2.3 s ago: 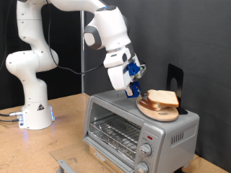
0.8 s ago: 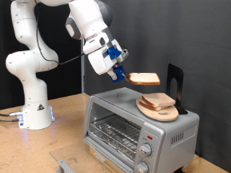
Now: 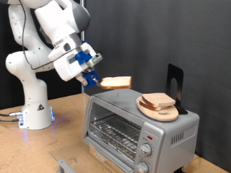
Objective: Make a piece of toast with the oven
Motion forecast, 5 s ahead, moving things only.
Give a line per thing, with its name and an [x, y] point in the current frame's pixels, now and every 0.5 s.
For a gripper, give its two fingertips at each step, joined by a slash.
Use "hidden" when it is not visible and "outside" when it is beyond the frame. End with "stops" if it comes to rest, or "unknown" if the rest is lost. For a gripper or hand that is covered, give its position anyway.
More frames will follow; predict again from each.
white bread slice: [116, 83] [98, 84] [89, 92] [79, 114] [68, 139] [70, 144] [83, 139] [102, 134] [113, 129] [113, 129] [116, 127]
spatula with blue grip block: [93, 80] [76, 81] [67, 88] [57, 107] [47, 128] [49, 134] [61, 131] [80, 126] [88, 120] [84, 118] [85, 115]
gripper: [88, 84]/[94, 79] [65, 86]/[72, 81] [64, 88]/[71, 83] [50, 113]/[58, 107] [40, 134]/[49, 128] [41, 139]/[49, 133] [56, 135]/[63, 129] [75, 130]/[80, 124] [84, 123]/[86, 119] [80, 120]/[82, 116] [81, 118]/[84, 114]

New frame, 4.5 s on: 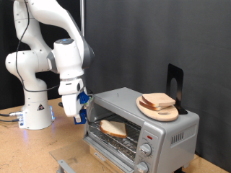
white bread slice: [113, 129] [116, 127] [123, 126] [123, 127] [122, 129] stops
spatula with blue grip block: [84, 118] [85, 115] [90, 113] [87, 114] [77, 116] [70, 110] [68, 101] [71, 87] [85, 76] [103, 68] [117, 64]
gripper: [80, 120]/[82, 116] [81, 118]/[84, 114] [85, 116]/[88, 112] [82, 117]/[85, 113] [72, 119]/[76, 113] [63, 114]/[68, 109] [60, 109]/[65, 103] [65, 88]/[71, 83] [75, 83]/[80, 78] [99, 72]/[101, 67] [115, 67]/[116, 63]

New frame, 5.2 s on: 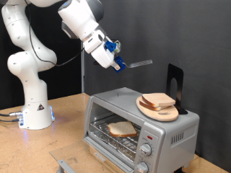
spatula with blue grip block: [122, 64] [124, 74] [124, 84] [124, 91] stops
gripper: [119, 68]/[119, 64] [121, 78]/[122, 74] [121, 89]/[122, 84] [121, 95]/[123, 87] [122, 94]/[124, 86] [123, 80]/[124, 71] [114, 80]/[117, 71] [95, 76]/[98, 65] [67, 79]/[75, 68] [64, 84]/[73, 68] [56, 89]/[67, 70]

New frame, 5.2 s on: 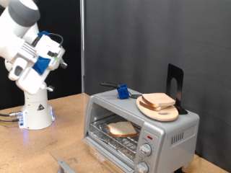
gripper: [53, 89]/[64, 70] [36, 92]/[48, 72] [37, 93]/[48, 73] [28, 118]/[43, 100] [30, 120]/[43, 100] [25, 128]/[38, 108] [33, 146]/[46, 126] [35, 155]/[47, 135] [39, 161]/[53, 142] [59, 158]/[69, 139] [62, 147]/[71, 127]

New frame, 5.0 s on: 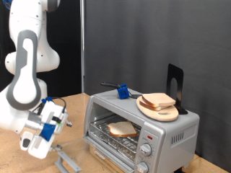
glass oven door with handle: [88, 159] [92, 149] [101, 138] [109, 133] [112, 131] stops
gripper: [62, 147]/[71, 127] [67, 132]/[74, 112] [78, 121]/[85, 102] [91, 114]/[99, 95] [87, 113]/[95, 94] [71, 116]/[82, 97] [63, 111]/[69, 91] [61, 115]/[68, 94] [73, 120]/[80, 97] [79, 125]/[86, 101] [93, 130]/[97, 105]

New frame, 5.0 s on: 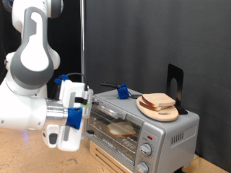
gripper: [93, 130]/[97, 105] [100, 131]/[103, 105] [120, 146]/[124, 120] [132, 166]/[137, 141] outside/[140, 156] outside/[138, 160] outside/[139, 161] outside/[143, 159] outside/[144, 159] outside/[145, 159] outside/[144, 163]

